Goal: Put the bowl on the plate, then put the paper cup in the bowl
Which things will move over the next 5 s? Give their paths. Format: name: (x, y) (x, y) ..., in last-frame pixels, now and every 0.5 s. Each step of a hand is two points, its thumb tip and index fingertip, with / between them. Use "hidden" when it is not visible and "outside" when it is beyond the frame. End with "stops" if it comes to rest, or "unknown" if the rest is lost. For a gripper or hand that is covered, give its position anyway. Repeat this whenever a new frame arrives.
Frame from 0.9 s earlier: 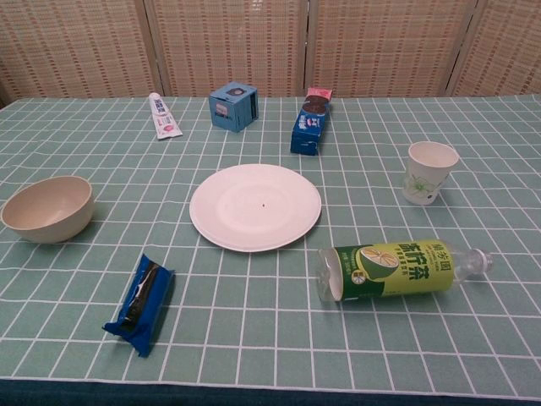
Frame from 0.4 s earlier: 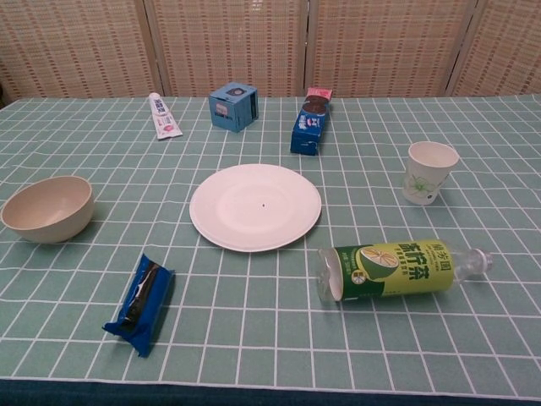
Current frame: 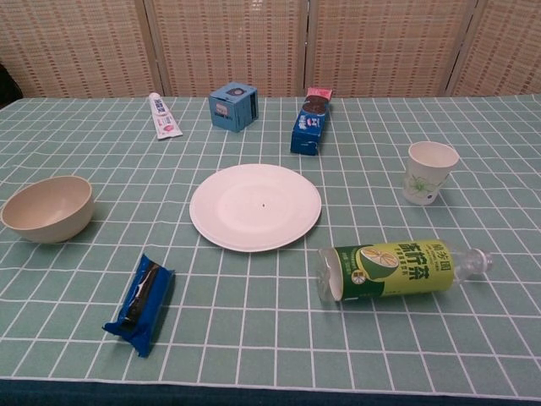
beige bowl: (47, 209) (47, 209) (47, 209) (47, 209) (50, 208) (77, 196) (157, 177) (244, 177) (264, 181) (262, 185) (261, 186)
left robot hand: outside outside (8, 246)/(37, 208) (30, 244)/(41, 220) (35, 238)/(37, 225) (55, 222)/(56, 211) (130, 200)/(132, 190) (218, 198)/(221, 188) (240, 200)/(247, 187) (227, 200)/(255, 169) (126, 166)/(160, 119)

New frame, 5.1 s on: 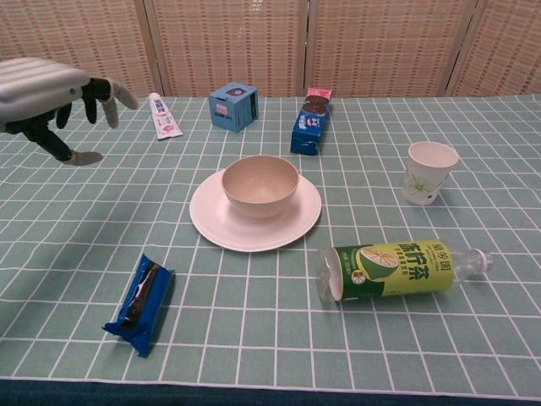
white paper cup with green print: (429, 173) (429, 173) (429, 173) (429, 173) (427, 172) (383, 143) (300, 133) (267, 156) (261, 175) (262, 178) (261, 179)
left robot hand: (101, 157)/(136, 107) (0, 152)/(25, 97) outside outside outside outside outside outside outside outside outside
right robot hand: outside outside (476, 178)/(425, 106) (456, 188)/(409, 121) (433, 186)/(397, 140) (387, 156)/(353, 113) (305, 146)/(268, 105) (274, 170)/(236, 132) (270, 180)/(226, 133) (326, 133)/(282, 71) (501, 95)/(475, 26)

